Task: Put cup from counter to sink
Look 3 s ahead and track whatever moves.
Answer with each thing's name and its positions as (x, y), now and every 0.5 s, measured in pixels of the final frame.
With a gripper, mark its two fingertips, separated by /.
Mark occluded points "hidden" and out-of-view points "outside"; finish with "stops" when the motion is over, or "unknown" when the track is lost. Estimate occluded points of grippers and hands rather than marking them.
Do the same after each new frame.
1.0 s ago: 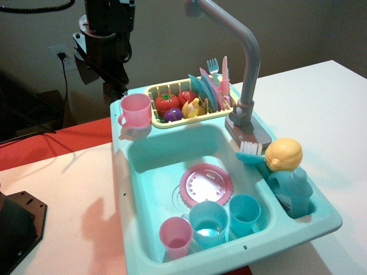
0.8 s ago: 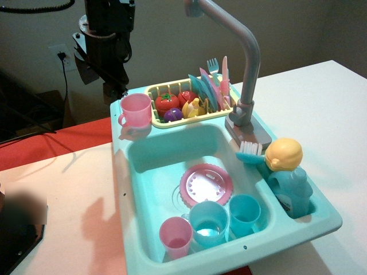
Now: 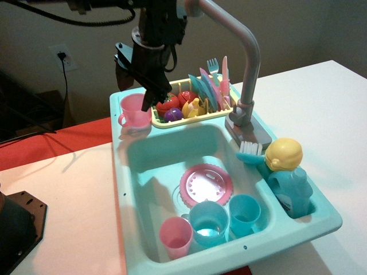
pink cup with handle: (136, 111) (133, 113) (128, 114) (138, 122) (149, 135) (147, 157) (147, 168)
black robot gripper: (123, 90)/(144, 111) (124, 110)/(144, 131) (125, 115)/(141, 136) (138, 126)/(148, 141) (151, 141)/(157, 152) (150, 164)/(156, 175) (150, 173)/(156, 183)

